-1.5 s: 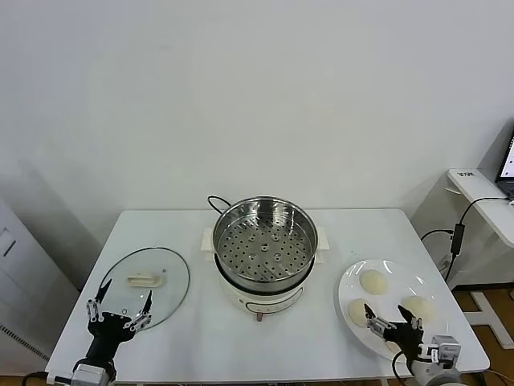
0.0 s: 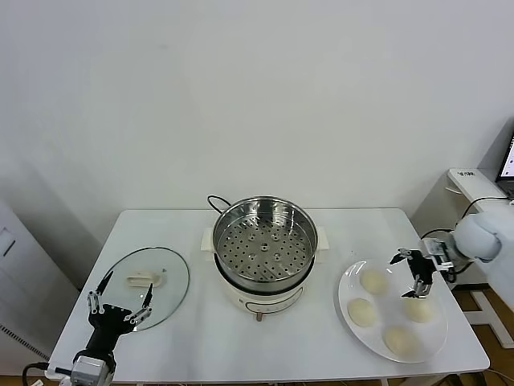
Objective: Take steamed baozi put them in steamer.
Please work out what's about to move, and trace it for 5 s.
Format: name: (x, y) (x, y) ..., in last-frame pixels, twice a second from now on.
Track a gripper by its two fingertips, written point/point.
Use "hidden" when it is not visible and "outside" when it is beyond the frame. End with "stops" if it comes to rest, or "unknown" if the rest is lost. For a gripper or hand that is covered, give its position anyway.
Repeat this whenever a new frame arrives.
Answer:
white baozi: (373, 281) (373, 274) (372, 266) (372, 258) (325, 236) (279, 215) (273, 219) (267, 224) (261, 228) stops
robot's left gripper: (123, 255)/(161, 267) (124, 253)/(162, 265) (124, 253)/(162, 265) (118, 252)/(157, 264) (112, 254)/(152, 265) (108, 256)/(148, 266) stops
robot's right gripper: (394, 257)/(404, 287) (375, 258)/(385, 286) (376, 266)/(382, 282) (375, 238)/(381, 251) (322, 187)/(333, 198) (277, 207)/(291, 213) (263, 219)/(277, 223) (254, 215)/(280, 224) (301, 173)/(320, 197) (362, 219)/(376, 247) (367, 268)/(380, 298)

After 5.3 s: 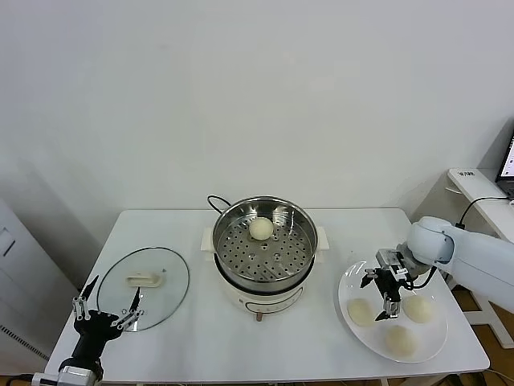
white baozi: (361, 312) (361, 312) (361, 314) (353, 265) (313, 240) (262, 244) (239, 249) (234, 250) stops
robot's left gripper: (109, 259)/(149, 270) (106, 262)/(146, 272) (104, 262)/(145, 272) (103, 257)/(145, 268) (98, 257)/(141, 267) (98, 257)/(140, 267) (99, 256)/(142, 266) (101, 255)/(143, 265) (106, 253)/(147, 264) stops
robot's right gripper: (367, 281)/(380, 311) (364, 289)/(375, 319) (367, 298)/(372, 311) (366, 256)/(370, 267) (318, 222)/(322, 234) (262, 236)/(265, 248) (244, 236)/(246, 252) (260, 214)/(264, 244) (348, 209)/(360, 238) (387, 274)/(405, 304) (396, 307)/(417, 338)

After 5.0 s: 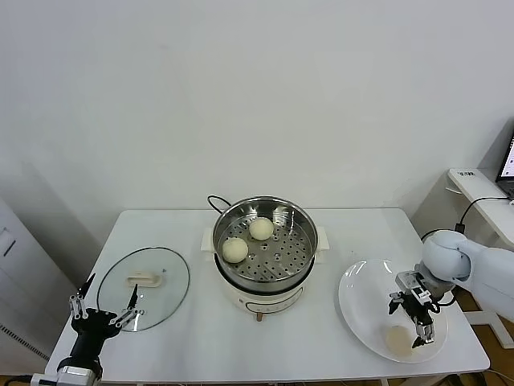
white baozi: (400, 340) (400, 336) (383, 298) (340, 230) (302, 252) (271, 270) stops
white baozi: (418, 309) (418, 309) (418, 309) (418, 309) (418, 309) (418, 309) (418, 309) (418, 309) (418, 309) (418, 309) (404, 287)
robot's right gripper: (396, 307)/(417, 338) (400, 319)/(415, 342) (397, 288)/(404, 298) (336, 207)/(344, 216) (278, 241)/(289, 245) (267, 266)/(283, 266) (262, 252)/(294, 253) (317, 201)/(340, 225) (390, 242)/(407, 270) (412, 278)/(427, 307) (420, 289)/(431, 314)

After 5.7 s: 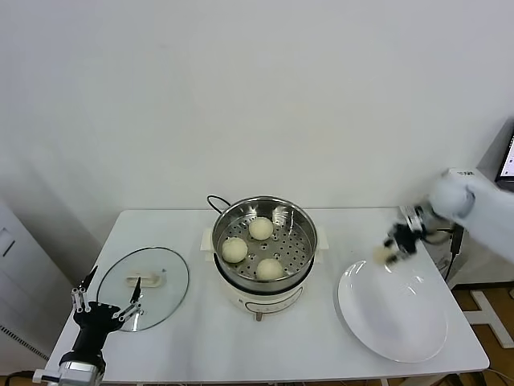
white baozi: (385, 256) (310, 208) (294, 235) (297, 242) stops
robot's left gripper: (107, 249)/(149, 260) (106, 246)/(148, 258) (106, 248)/(148, 258) (106, 249)/(149, 259) (106, 247)/(149, 257) (108, 245)/(151, 256) (107, 247)/(150, 258) (105, 250)/(146, 263) (137, 256)/(159, 277) (150, 257)/(159, 277) (148, 246)/(152, 266)
robot's right gripper: (389, 245)/(393, 257) (318, 196)/(321, 208) (301, 222)/(304, 234) (302, 220)/(307, 243) (288, 189)/(286, 215) (324, 127)/(300, 141) (386, 188)/(359, 188) (414, 257)/(383, 253) (430, 288)/(396, 283) (441, 298)/(405, 293) (451, 304)/(413, 298)

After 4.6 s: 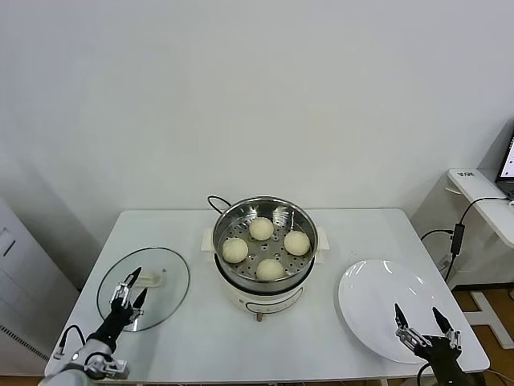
glass lid with cream handle: (144, 289) (144, 289) (144, 289) (137, 283) (147, 269) (167, 250) (219, 239) (245, 237) (262, 237) stops
robot's left gripper: (151, 255)/(159, 275) (148, 244)/(152, 263) (150, 241)/(153, 256) (150, 246)/(151, 249) (135, 227)/(135, 229) (161, 204)/(162, 206) (223, 197)/(224, 199) (265, 195)/(266, 197) (279, 196)/(279, 197) (278, 198)/(278, 200) (276, 199)/(276, 201)
robot's right gripper: (444, 299)/(407, 294) (452, 305)/(414, 299) (453, 306)/(415, 300) (453, 304)/(414, 299) (436, 291)/(400, 288) (428, 278)/(394, 279) (427, 286)/(394, 286) (424, 290)/(391, 291) stops

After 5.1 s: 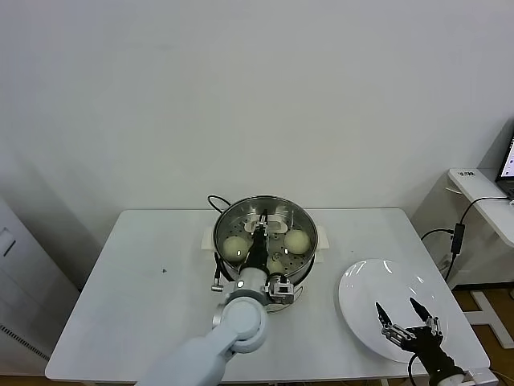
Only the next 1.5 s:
robot's left gripper: (276, 199)/(276, 204) (267, 193)/(274, 213) (230, 186)/(251, 210) (178, 181)/(211, 197)
robot's right gripper: (420, 290)/(387, 292) (417, 286)/(384, 289) (416, 264)/(383, 266) (412, 243)/(380, 244)

